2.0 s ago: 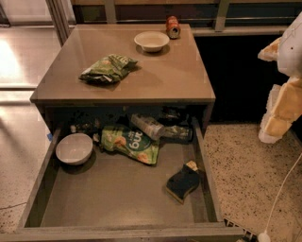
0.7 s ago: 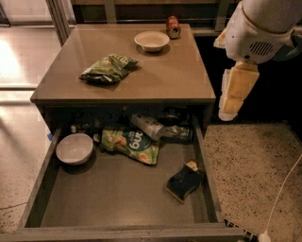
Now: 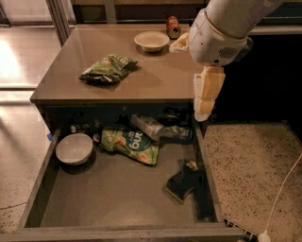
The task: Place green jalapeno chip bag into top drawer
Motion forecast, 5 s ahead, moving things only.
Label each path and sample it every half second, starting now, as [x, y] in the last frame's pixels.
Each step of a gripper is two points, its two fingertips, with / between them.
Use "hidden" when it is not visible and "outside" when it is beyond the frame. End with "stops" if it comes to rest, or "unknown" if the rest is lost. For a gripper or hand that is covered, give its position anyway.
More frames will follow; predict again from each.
robot gripper: [201, 119]/[171, 49] [201, 118]/[169, 49] [191, 108]/[161, 43] [176, 95]/[148, 34] [161, 81]/[135, 26] [160, 79]/[135, 25] [152, 77]/[129, 25] [141, 73]/[117, 24] [133, 72]/[107, 24] [124, 75]/[99, 30] [116, 80]/[90, 37]

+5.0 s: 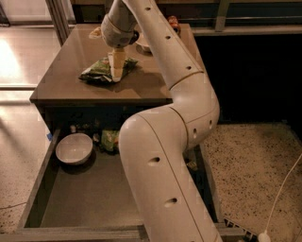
green jalapeno chip bag: [108, 69] [108, 69] [109, 69] [109, 68] [109, 68] [108, 65] [108, 62] [108, 61] [113, 59] [122, 55] [131, 52]
robot gripper: [116, 80]/[90, 37] [112, 83]/[86, 40] [110, 84]/[84, 41] [109, 87]/[83, 45] [108, 87]/[83, 47] [102, 82]/[87, 60] [96, 74]/[90, 66] [96, 73]/[91, 66] [100, 68]/[96, 63] [108, 63]/[104, 56] [115, 57]/[111, 50]

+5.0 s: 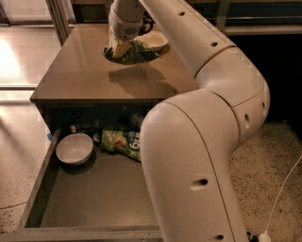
green jalapeno chip bag: [131, 52] [136, 38] [138, 32] [139, 29] [148, 32] [161, 39] [172, 49] [175, 65] [173, 75] [174, 82] [177, 95]
robot gripper: [115, 57]/[111, 50] [117, 42]/[113, 35] [118, 35]/[115, 29] [119, 33]/[116, 27] [126, 38]/[123, 31] [137, 45]/[135, 38] [148, 56]/[146, 48] [151, 72]/[149, 64] [150, 82]/[148, 74] [152, 90]/[150, 82] [154, 105]/[152, 97]

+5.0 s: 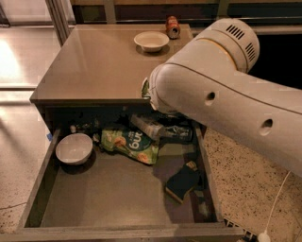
green jalapeno chip bag: [177, 95] [174, 109] [168, 124] [162, 129] [156, 135] [147, 147] [139, 158] [138, 160] [133, 164] [130, 166] [128, 169]
robot gripper: [154, 105]/[152, 97] [152, 117]/[150, 109] [146, 128]/[144, 121] [140, 133]/[138, 126] [134, 138]/[132, 131] [127, 153]/[125, 146] [122, 170]/[120, 162] [120, 170]/[118, 163] [116, 172]/[114, 164] [113, 174]/[111, 167] [110, 177]/[108, 169]

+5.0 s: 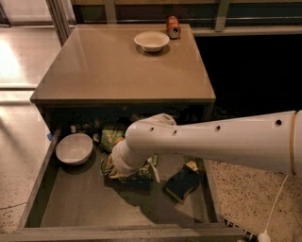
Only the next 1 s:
robot gripper: [110, 177]/[108, 169] [110, 178]/[107, 168] [110, 183]/[104, 166]

